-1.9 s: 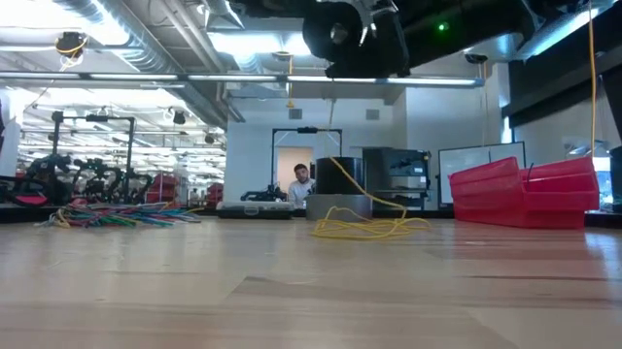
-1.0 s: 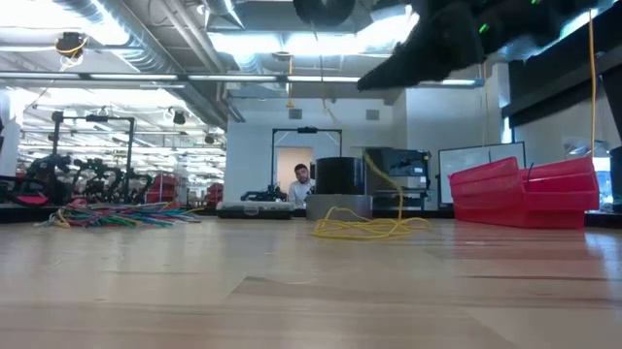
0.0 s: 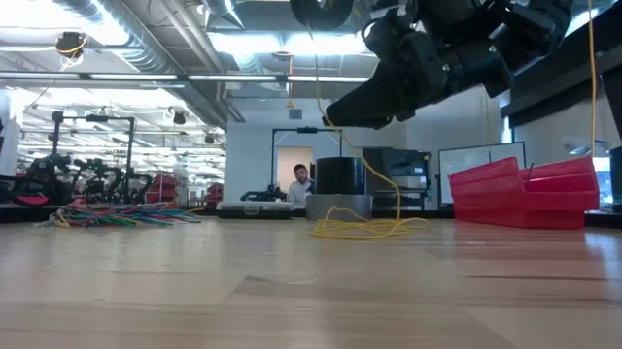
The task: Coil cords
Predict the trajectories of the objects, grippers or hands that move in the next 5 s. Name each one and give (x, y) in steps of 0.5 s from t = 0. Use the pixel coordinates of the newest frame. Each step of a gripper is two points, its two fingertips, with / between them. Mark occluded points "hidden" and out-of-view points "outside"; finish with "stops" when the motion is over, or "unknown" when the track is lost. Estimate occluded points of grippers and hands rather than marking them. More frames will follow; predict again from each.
black spool: (322, 3) (321, 3) (318, 6) (320, 27) (335, 50) (341, 46) (337, 33) (321, 15) (315, 13) stops
robot's left gripper: outside outside outside (303, 16)/(303, 16) (322, 44)/(322, 44) (334, 34)/(334, 34) (330, 16)/(330, 16) outside outside stops
robot's right gripper: (329, 111)/(325, 120) (325, 133)/(322, 137) (346, 110)/(346, 110) (357, 29)/(357, 29) (330, 16)/(330, 17) (309, 38)/(309, 38) (324, 79)/(325, 79) (341, 99)/(343, 99) (367, 122)/(361, 120) (343, 161)/(338, 155) (347, 153)/(347, 152)

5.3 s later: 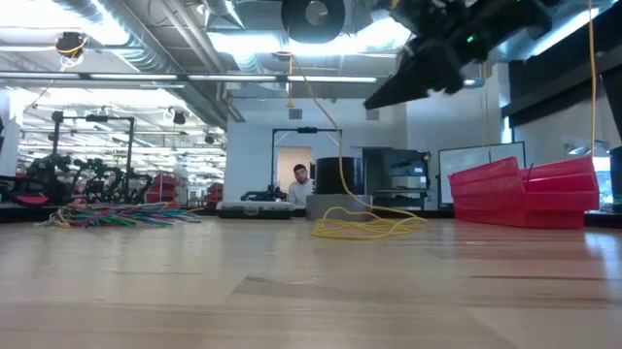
black spool: (313, 15) (313, 15) (313, 15) (309, 28) (307, 39) (313, 17) (314, 31) (319, 26) (321, 34) (323, 44) (329, 39)
yellow cord: (359, 202) (359, 202) (362, 202) (368, 199) (373, 196) (373, 196) (371, 194) (362, 195) stops
robot's left gripper: outside outside outside (302, 6)/(302, 6) (295, 44)/(295, 44) outside (304, 22)/(304, 22) (310, 11)/(311, 11) (321, 24)/(321, 24) (318, 29)/(318, 29) (321, 29)/(321, 29)
robot's right gripper: (367, 106)/(367, 105) (354, 158)/(350, 154) (338, 157)/(337, 154) (365, 100)/(365, 99) (375, 65)/(375, 65) (378, 91)/(378, 91) (355, 23)/(355, 24) (314, 82)/(314, 82) (309, 58)/(309, 58) (307, 65)/(307, 65) (302, 68)/(302, 68)

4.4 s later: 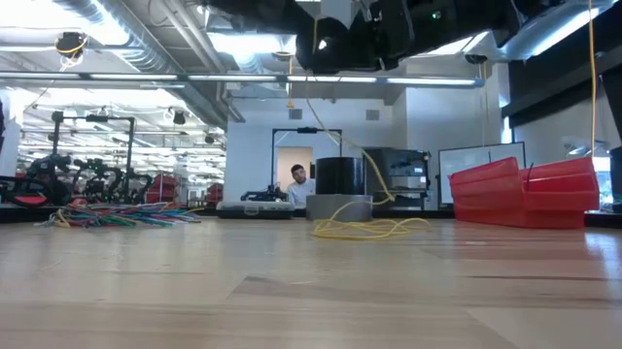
black spool: (322, 45) (328, 40) (333, 36) (323, 26) (312, 16) (312, 15) (311, 13) (301, 13) (294, 21) (292, 41) (296, 69)
robot's left gripper: (318, 31)/(318, 31) (322, 23)/(322, 23) (328, 23)/(328, 23) (319, 8)/(319, 8) outside outside outside outside outside (296, 7)/(296, 7) (296, 53)/(296, 53)
robot's right gripper: (309, 63)/(309, 63) (300, 78)/(300, 78) (298, 73)/(298, 73) (310, 108)/(312, 109) (346, 66)/(345, 68) (289, 77)/(294, 81) (304, 114)/(304, 113) (320, 139)/(320, 139) (346, 112)/(346, 112) (361, 99)/(361, 99) (345, 60)/(345, 60)

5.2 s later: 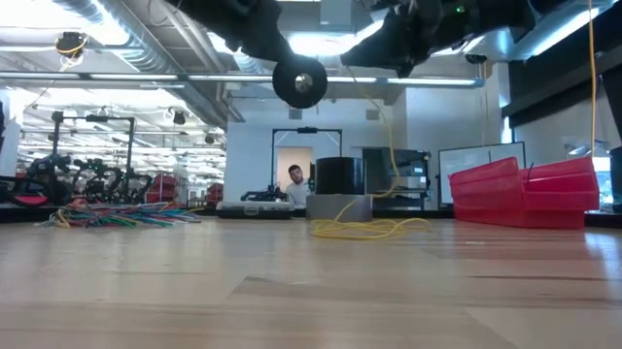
black spool: (299, 81) (309, 80) (319, 64) (322, 47) (313, 29) (309, 21) (309, 18) (308, 15) (309, 21) (310, 50) (313, 57)
robot's left gripper: (299, 63)/(299, 63) (308, 62)/(308, 62) (324, 50)/(324, 50) (310, 17)/(310, 17) (304, 6)/(304, 6) (304, 2)/(304, 2) outside outside outside (302, 33)/(302, 33) (305, 46)/(305, 46)
robot's right gripper: (342, 59)/(342, 59) (311, 55)/(311, 56) (303, 66)/(303, 66) (310, 101)/(310, 101) (314, 112)/(314, 113) (337, 65)/(334, 74) (316, 93)/(316, 96) (322, 102)/(322, 102) (360, 71)/(360, 71) (353, 47)/(353, 47) (334, 27)/(334, 28)

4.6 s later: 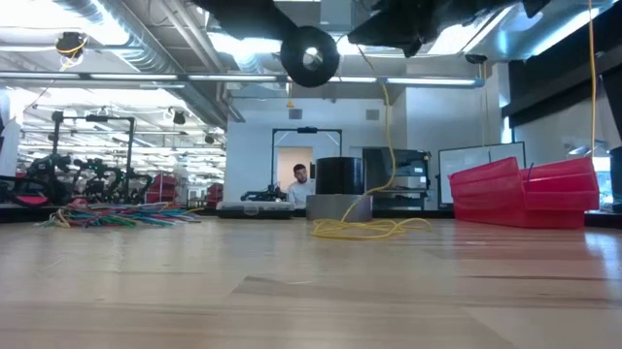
black spool: (310, 57) (314, 58) (318, 58) (321, 58) (321, 56) (321, 55) (322, 53) (321, 54) (319, 60) (319, 66) (326, 69)
robot's left gripper: (303, 39)/(303, 39) (306, 45)/(306, 45) (311, 41)/(311, 41) (311, 42)/(311, 42) (310, 42)/(310, 42) (312, 38)/(312, 39) (312, 38)/(312, 38) (312, 38)/(312, 38) (310, 42)/(310, 42) (308, 49)/(308, 49) (318, 55)/(318, 55)
robot's right gripper: (350, 36)/(350, 36) (329, 27)/(329, 28) (320, 17)/(320, 28) (348, 15)/(344, 27) (391, 71)/(388, 75) (354, 144)/(353, 141) (353, 151)/(351, 149) (349, 155)/(347, 154) (359, 107)/(359, 106) (358, 42)/(358, 42) (324, 26)/(324, 27)

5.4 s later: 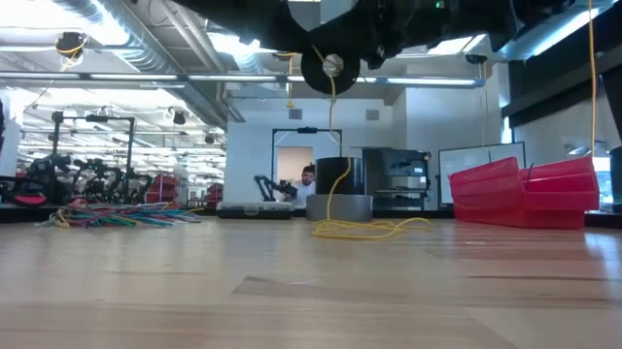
black spool: (330, 66) (328, 62) (328, 58) (331, 49) (336, 33) (321, 22) (312, 20) (310, 23) (310, 23) (307, 28) (300, 44)
robot's left gripper: (320, 53)/(320, 53) (319, 49)/(319, 49) (318, 45)/(318, 45) (318, 45)/(318, 45) (324, 23)/(324, 23) outside (301, 7)/(301, 7) (301, 8)/(301, 8) (301, 8)/(301, 8) (300, 6)/(300, 6) (292, 37)/(292, 37)
robot's right gripper: (308, 35)/(308, 36) (307, 47)/(307, 47) (311, 65)/(312, 66) (313, 74)/(315, 76) (312, 67)/(312, 68) (327, 85)/(327, 85) (342, 98)/(344, 97) (357, 128)/(353, 124) (328, 163)/(328, 158) (352, 122)/(352, 122) (371, 86)/(371, 86)

